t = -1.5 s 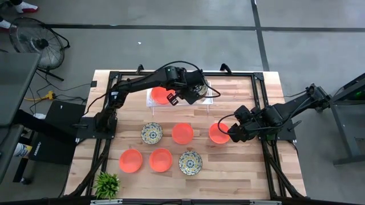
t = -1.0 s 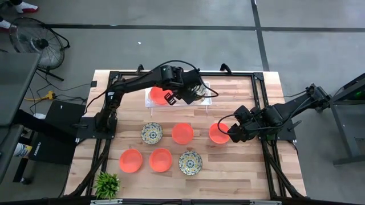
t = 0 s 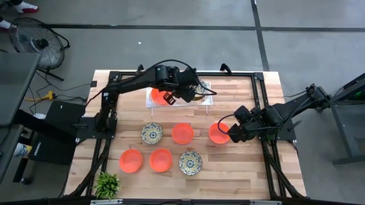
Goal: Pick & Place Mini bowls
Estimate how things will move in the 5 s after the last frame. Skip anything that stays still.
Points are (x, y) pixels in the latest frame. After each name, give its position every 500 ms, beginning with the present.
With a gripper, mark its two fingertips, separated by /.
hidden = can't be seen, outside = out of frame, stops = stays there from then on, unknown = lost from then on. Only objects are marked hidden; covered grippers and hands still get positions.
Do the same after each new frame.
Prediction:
orange bowl: (220, 133) (220, 133) (220, 133) (220, 133) (220, 133) (220, 133) (219, 124) (218, 114) (219, 99) (221, 72) (217, 65)
robot's left gripper: (188, 84)/(183, 89) (176, 85)/(173, 91) (169, 82)/(167, 89) (173, 89)/(170, 95) (170, 93)/(167, 100) (168, 97)/(166, 103) (169, 98)/(166, 104) (170, 97)/(168, 104) (184, 92)/(183, 99) (198, 77)/(201, 84) (202, 70)/(206, 77)
robot's right gripper: (232, 127)/(238, 121) (232, 128)/(239, 123) (228, 133)/(234, 131) (226, 132)/(232, 131) (226, 133)/(233, 133) (227, 135)/(230, 135) (228, 135)/(228, 135) (228, 128)/(228, 128) (229, 90)/(229, 90) (234, 63)/(234, 63) (229, 59)/(229, 59)

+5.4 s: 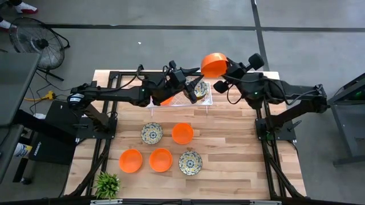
orange bowl: (214, 65) (210, 66) (206, 68) (200, 74) (197, 73) (182, 76) (164, 81) (158, 83) (160, 85) (159, 86) (160, 88)
robot's left gripper: (200, 68)/(204, 74) (196, 65)/(201, 70) (194, 65)/(199, 71) (193, 63)/(197, 66) (192, 63)/(195, 66) (181, 62)/(184, 66) (164, 75)/(165, 77) (160, 79)/(161, 81) (160, 82)/(161, 84) stops
robot's right gripper: (226, 58)/(226, 58) (220, 61)/(220, 61) (214, 68)/(214, 68) (208, 73)/(208, 73) (207, 75)/(209, 72) (221, 72)/(229, 63) (234, 89)/(240, 80) (227, 108)/(232, 100) (227, 115)/(231, 108) stops

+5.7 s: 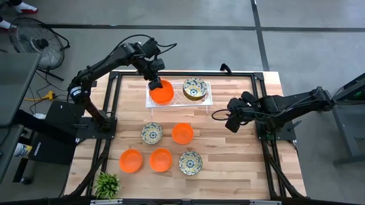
robot's left gripper: (160, 82)/(162, 87) (161, 84)/(162, 87) (160, 83)/(162, 87) (162, 82)/(164, 88) (162, 82)/(164, 88) (161, 81)/(162, 87) (160, 77)/(162, 83) (156, 73)/(156, 82) (160, 76)/(159, 85) (159, 79)/(159, 83) (158, 81)/(158, 81)

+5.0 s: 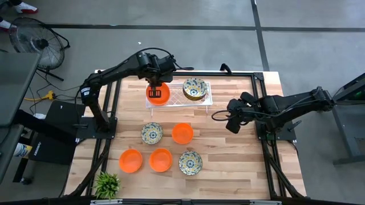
robot's left gripper: (158, 81)/(158, 81) (158, 75)/(158, 76) (158, 80)/(158, 80) (154, 83)/(154, 83) (156, 84)/(156, 84) (159, 82)/(160, 82) (159, 77)/(160, 82) (156, 86)/(157, 92) (144, 112)/(147, 118) (141, 130)/(144, 135) (140, 131)/(144, 134)
robot's right gripper: (226, 116)/(230, 108) (226, 116)/(230, 108) (226, 117)/(230, 109) (226, 117)/(231, 109) (227, 117)/(231, 109) (227, 117)/(231, 109) (228, 117)/(232, 109) (232, 115)/(237, 107) (239, 109)/(245, 102) stops

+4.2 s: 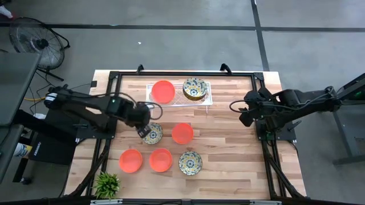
blue patterned bowl: (152, 133) (152, 133) (152, 133) (153, 135) (154, 140) (155, 141) (158, 139) (161, 138) (171, 112) (181, 90) (188, 82)
robot's left gripper: (142, 121)/(146, 126) (140, 132)/(144, 136) (139, 130)/(144, 133) (143, 133)/(148, 136) (145, 134)/(147, 136) (147, 134)/(147, 134) (152, 131)/(152, 131) (158, 130)/(158, 130) (168, 104)/(168, 104) (178, 78)/(178, 78) (185, 73)/(185, 73)

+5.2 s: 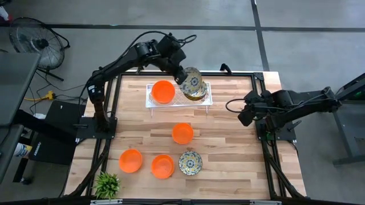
blue patterned bowl: (190, 81) (193, 80) (195, 79) (190, 83) (190, 83) (191, 85) (193, 87) stops
robot's left gripper: (186, 74)/(186, 74) (188, 72)/(188, 73) (189, 77)/(189, 77) (184, 79)/(184, 79) (183, 79)/(183, 79) (184, 81)/(184, 81) (185, 80)/(186, 81) (186, 76)/(188, 78) (179, 63)/(181, 66) (159, 63)/(160, 67) (146, 82)/(147, 86)
robot's right gripper: (243, 110)/(249, 104) (242, 109)/(249, 102) (242, 109)/(249, 103) (242, 108)/(249, 102) (242, 109)/(249, 103) (242, 109)/(249, 103) (242, 109)/(249, 103) (242, 110)/(249, 104) (243, 111)/(249, 105) (246, 113)/(252, 108) (235, 118)/(241, 115)

